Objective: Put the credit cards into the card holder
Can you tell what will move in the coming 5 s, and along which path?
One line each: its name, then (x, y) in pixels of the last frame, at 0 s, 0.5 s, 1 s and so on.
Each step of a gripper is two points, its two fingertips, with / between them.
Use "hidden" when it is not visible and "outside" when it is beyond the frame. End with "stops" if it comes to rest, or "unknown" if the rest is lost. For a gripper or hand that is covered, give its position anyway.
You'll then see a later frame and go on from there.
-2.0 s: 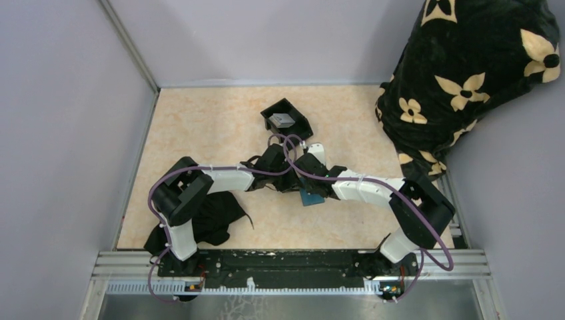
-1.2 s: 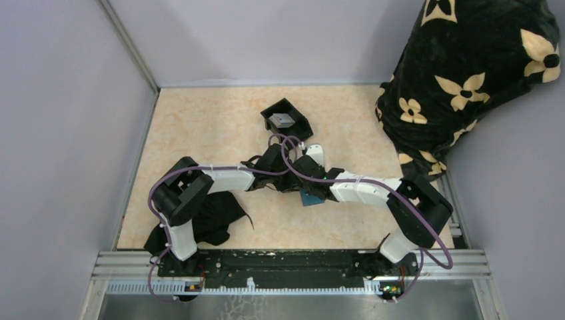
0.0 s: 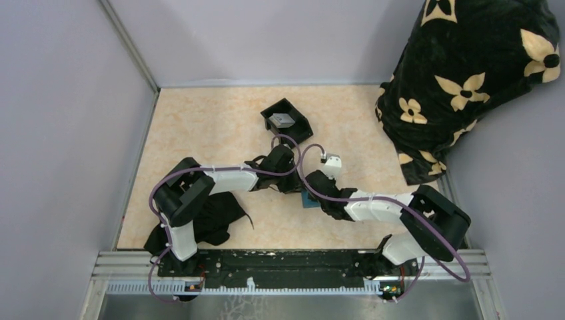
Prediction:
robot's right gripper: (313, 188)/(314, 188) (315, 190)/(316, 190) (315, 192)/(316, 192) (319, 192)/(320, 193) (321, 190)/(326, 191) (324, 191)/(330, 191) (323, 186)/(333, 184) (322, 184)/(329, 182) (321, 187)/(327, 185) stops

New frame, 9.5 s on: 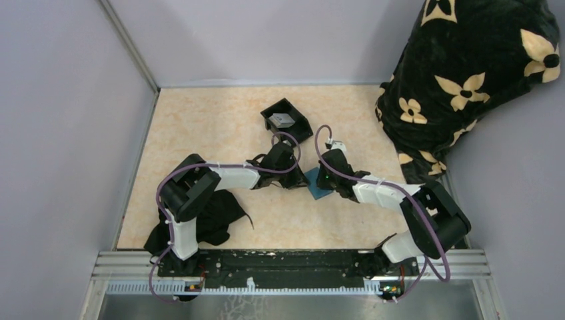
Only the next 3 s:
robot's left gripper: (304, 186)/(307, 184) (304, 186)/(307, 184) (305, 185)/(308, 183) (305, 187)/(308, 186) (293, 183)/(300, 181) (269, 176)/(277, 173) (235, 165)/(249, 159)
robot's right gripper: (319, 180)/(319, 180) (318, 180)/(318, 180) (320, 180)/(320, 180) (319, 180)/(319, 180) (311, 171)/(319, 175) (327, 151)/(340, 153) (349, 150)/(369, 157)

